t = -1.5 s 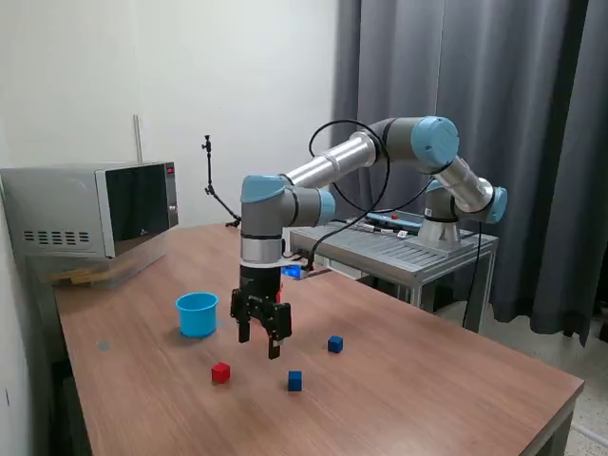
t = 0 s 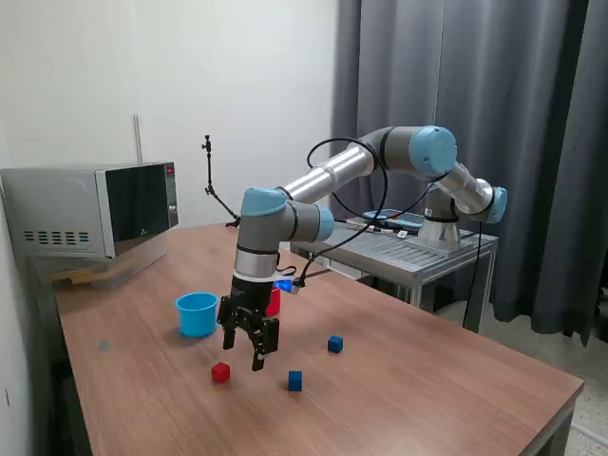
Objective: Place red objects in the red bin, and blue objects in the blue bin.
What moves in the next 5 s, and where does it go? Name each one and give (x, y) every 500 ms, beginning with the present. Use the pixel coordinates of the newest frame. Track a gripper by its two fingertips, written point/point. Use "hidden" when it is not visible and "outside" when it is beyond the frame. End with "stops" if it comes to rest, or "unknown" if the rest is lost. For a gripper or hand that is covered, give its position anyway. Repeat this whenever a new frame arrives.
gripper: (229, 349)/(257, 368) (223, 355)/(249, 375) (214, 349)/(239, 369) (211, 351)/(236, 371) (217, 359)/(246, 377) (221, 362)/(251, 379) (217, 360)/(248, 376) stops

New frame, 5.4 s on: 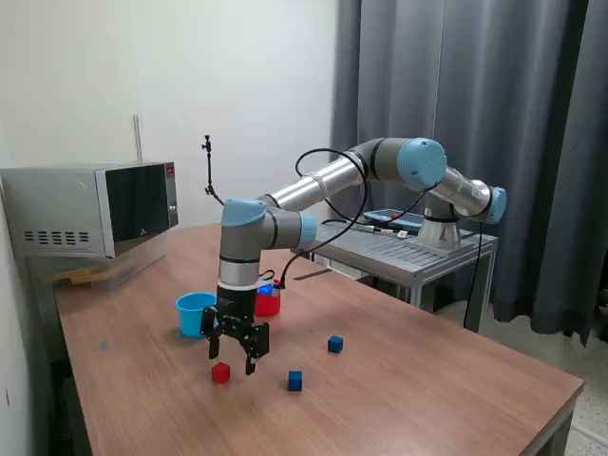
gripper: (215, 358)/(249, 372) (217, 359)/(250, 373) (219, 363)/(253, 375) (220, 369)/(254, 381) (214, 364)/(248, 377) (214, 363)/(247, 377) (216, 367)/(250, 381) (214, 368)/(248, 382) (216, 367)/(245, 383) (217, 362)/(235, 382) (224, 363)/(236, 385)

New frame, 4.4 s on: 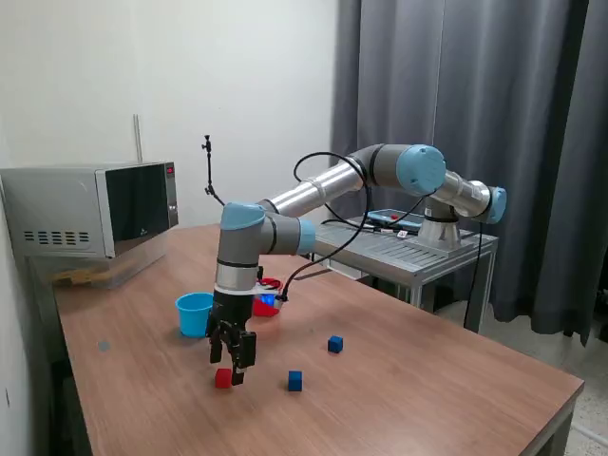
gripper: (216, 362)/(236, 382) (222, 362)/(235, 384) (228, 364)/(236, 386) (232, 364)/(232, 387) (238, 365)/(236, 391) (226, 355)/(225, 380) (224, 354)/(223, 378) (225, 355)/(224, 379) (226, 356)/(226, 380) stops

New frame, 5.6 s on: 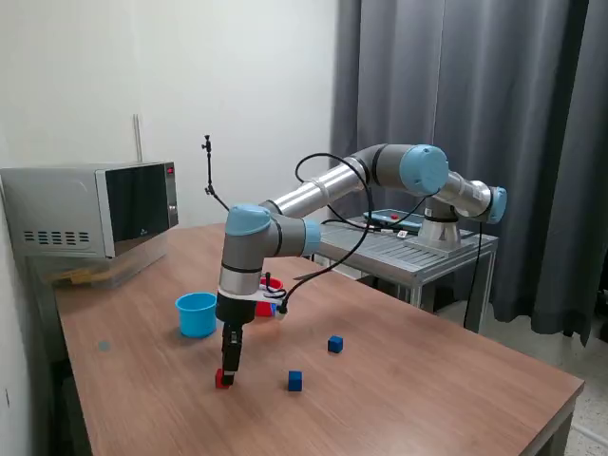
red cube: (223, 378) (222, 370) (220, 363) (230, 321) (255, 284) (269, 271) (274, 269) (279, 267) (276, 265) (266, 264) (262, 265)
gripper: (228, 357)/(228, 382) (227, 375)/(227, 375) (223, 367)/(223, 367) (229, 326)/(229, 326) (256, 286)/(256, 286) (277, 262)/(277, 262) (283, 262)/(283, 262) (284, 268)/(284, 268) (278, 272)/(278, 272) (266, 268)/(266, 268) (264, 268)/(264, 268)

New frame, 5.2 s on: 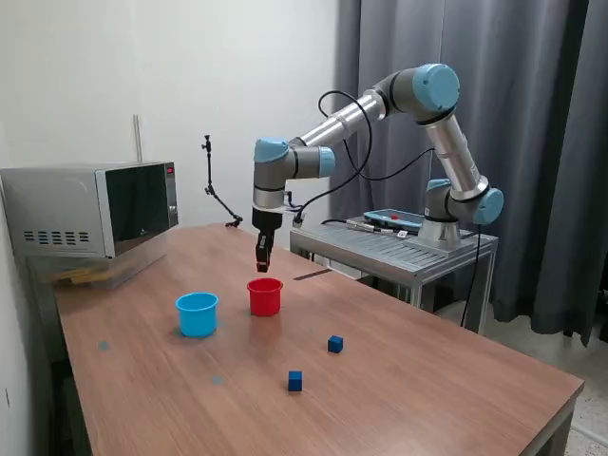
gripper: (264, 269)/(264, 269) (265, 269)/(265, 269) (266, 270)/(266, 270) (269, 258)/(263, 274) (275, 263)/(273, 281) (313, 288)/(325, 311) (338, 294)/(364, 313) (340, 287)/(373, 301) (346, 306)/(381, 318) (344, 318)/(379, 330) (335, 323)/(370, 336)

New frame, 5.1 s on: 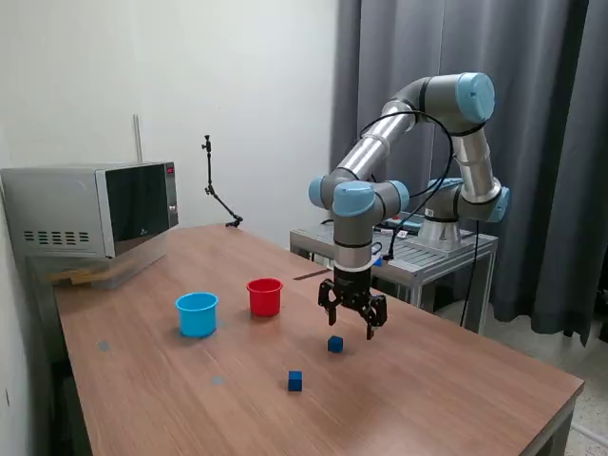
gripper: (334, 325)/(369, 338) (332, 332)/(366, 345) (332, 334)/(366, 347) (329, 333)/(364, 347) (326, 332)/(360, 346) (325, 332)/(359, 345) (327, 338)/(360, 351) stops

